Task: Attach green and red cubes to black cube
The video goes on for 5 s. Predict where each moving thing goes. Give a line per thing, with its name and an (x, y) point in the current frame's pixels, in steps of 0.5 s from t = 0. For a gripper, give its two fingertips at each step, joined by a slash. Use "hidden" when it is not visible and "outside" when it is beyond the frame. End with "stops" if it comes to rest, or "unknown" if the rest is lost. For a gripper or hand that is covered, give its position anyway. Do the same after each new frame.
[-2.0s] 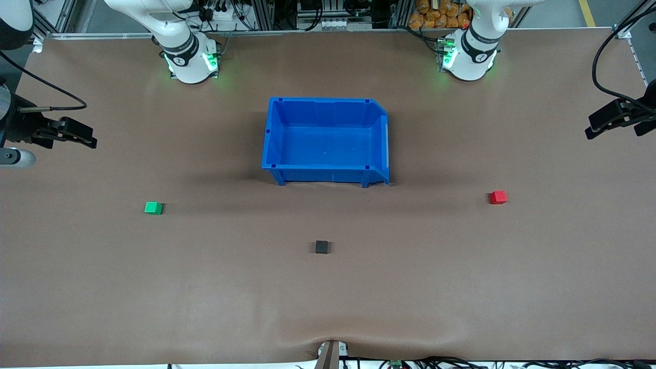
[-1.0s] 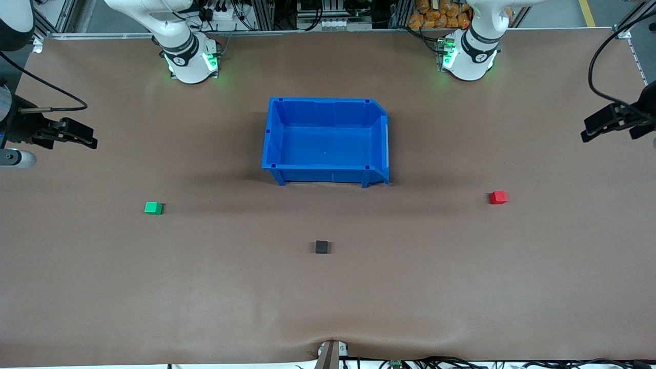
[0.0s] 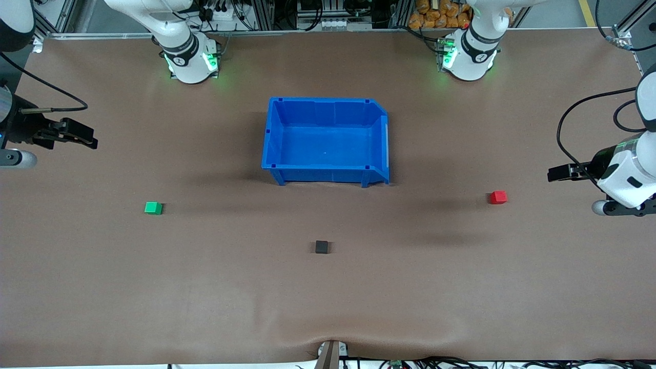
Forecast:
green cube: (154, 208) (154, 208) (154, 208) (154, 208) (154, 208) (154, 208) (154, 208) (154, 208) (154, 208) (154, 208) (141, 222)
robot's left gripper: (549, 181)/(587, 178) (549, 186)/(586, 183) (537, 197)/(572, 195) (515, 211)/(547, 210) (503, 209)/(533, 208) (490, 210)/(518, 210) (488, 206)/(511, 206) (490, 205)/(507, 205) stops
robot's right gripper: (55, 145)/(95, 145) (58, 147)/(97, 146) (60, 148)/(99, 148) (73, 175)/(111, 174) (94, 204)/(128, 204) (104, 219)/(135, 218) (123, 224)/(151, 222) (134, 216)/(160, 215) (146, 209)/(163, 209) (151, 207)/(161, 206) (137, 225)/(147, 219)

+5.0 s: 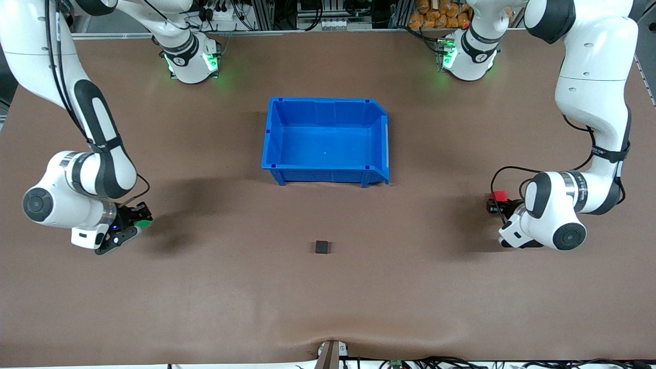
green cube: (142, 220) (123, 241) (125, 248) hidden hidden hidden hidden hidden hidden hidden hidden
red cube: (499, 197) (499, 197) (504, 203) (477, 217) (449, 232) (418, 245) (381, 250) (354, 251) (346, 249) (341, 250) (336, 249)
robot's left gripper: (489, 204)/(505, 204) (490, 203)/(501, 203) (494, 209)/(505, 209) (482, 223)/(492, 220) (446, 238)/(454, 231) (419, 256)/(423, 245) (375, 260)/(375, 248) (354, 258)/(354, 247) (348, 257)/(349, 245) (342, 255)/(341, 244) (337, 254)/(336, 243)
robot's right gripper: (139, 223)/(149, 217) (119, 246)/(127, 235) (122, 255)/(128, 242) (132, 262)/(137, 249) (141, 262)/(144, 248) (146, 252)/(149, 239) (155, 249)/(159, 236) (191, 245)/(196, 232) (207, 246)/(211, 233) (208, 246)/(212, 233) (213, 245)/(217, 232)

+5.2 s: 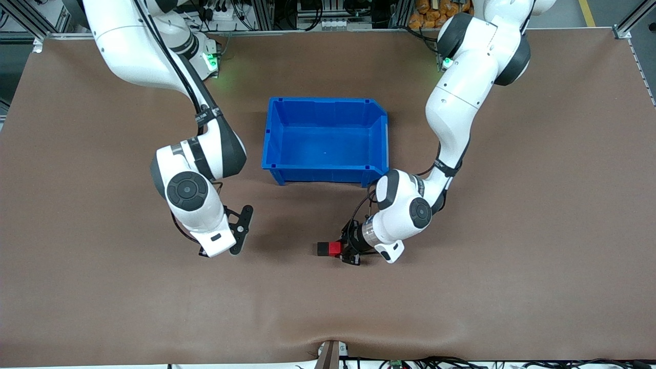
robot's left gripper: (336, 254)/(336, 243) (336, 254)/(335, 243) (333, 257)/(338, 239) (354, 259)/(363, 234) (396, 267)/(406, 241) (452, 266)/(468, 241) (512, 249)/(537, 229) (556, 186)/(596, 174) (559, 176)/(602, 169) (584, 156)/(628, 147) (580, 153)/(621, 147)
robot's right gripper: (216, 245)/(221, 232) (230, 244)/(235, 232) (253, 254)/(257, 242) (278, 256)/(282, 245) (295, 256)/(299, 245) (304, 249)/(308, 239) (305, 251)/(310, 241) (309, 255)/(314, 242) (307, 262)/(318, 238) (281, 260)/(297, 235) (223, 266)/(250, 243)

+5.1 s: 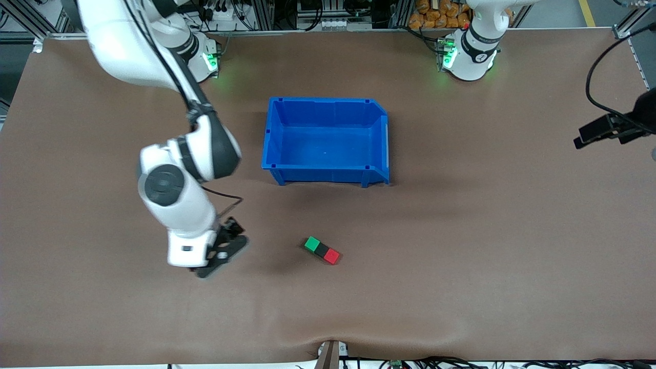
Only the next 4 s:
robot's left gripper: (575, 149)/(616, 143) (584, 143)/(625, 138) (578, 144)/(620, 139) (577, 144)/(619, 139) (576, 144)/(618, 139) (579, 143)/(622, 138) (579, 136)/(622, 131) stops
robot's right gripper: (206, 265)/(234, 242) (114, 231)/(153, 212) (67, 175)/(110, 165) (29, 138)/(75, 135) (21, 121)/(64, 121) stops

